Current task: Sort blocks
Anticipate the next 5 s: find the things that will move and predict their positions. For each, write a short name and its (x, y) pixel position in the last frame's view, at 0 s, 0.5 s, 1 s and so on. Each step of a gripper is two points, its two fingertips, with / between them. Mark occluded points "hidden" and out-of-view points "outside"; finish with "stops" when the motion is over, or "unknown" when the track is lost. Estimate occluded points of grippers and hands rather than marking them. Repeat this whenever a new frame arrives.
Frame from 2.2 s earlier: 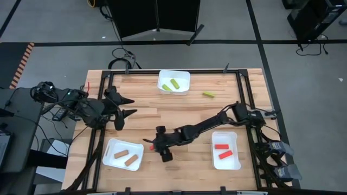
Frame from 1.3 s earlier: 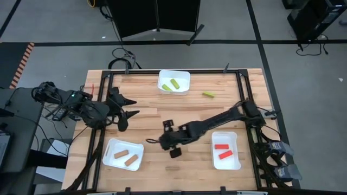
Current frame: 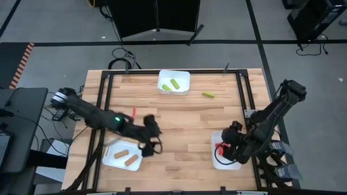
brown wooden block: (172, 168) hidden hidden hidden hidden hidden hidden (136, 149) stops
green block: (208, 95) (208, 95) (208, 95) (208, 95) (208, 95) hidden hidden (208, 95) (208, 95) hidden (181, 77)
robot's left gripper: (162, 133)/(162, 142) (170, 156)/(167, 167) (172, 162)/(169, 174) (171, 161)/(171, 163) (155, 145)/(155, 148) (127, 151)/(128, 153) (131, 146)/(133, 158) (138, 137)/(141, 151) (125, 136)/(129, 151) (119, 121)/(123, 134) (120, 108)/(123, 116)
robot's right gripper: (220, 146)/(223, 135) (213, 137)/(216, 128) (203, 129)/(206, 120) (199, 124)/(202, 115) (198, 116)/(202, 108) (196, 105)/(200, 98) (200, 100)/(204, 93) (206, 99)/(210, 92) (209, 99)/(211, 95) (199, 89)/(200, 87) (178, 78)/(180, 76)

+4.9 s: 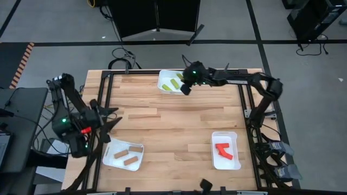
robot's left gripper: (119, 109)/(122, 118) (122, 107)/(126, 114) (140, 117)/(141, 119) (138, 113)/(138, 113) (132, 110)/(132, 110) (131, 111)/(131, 111) (134, 110)/(134, 110) (135, 107)/(135, 107) stops
robot's right gripper: (182, 81)/(183, 79) (177, 80)/(181, 74) (193, 92)/(193, 92) (210, 113)/(210, 113) (214, 114)/(214, 114) (217, 115)/(217, 115) (217, 117)/(217, 117) stops

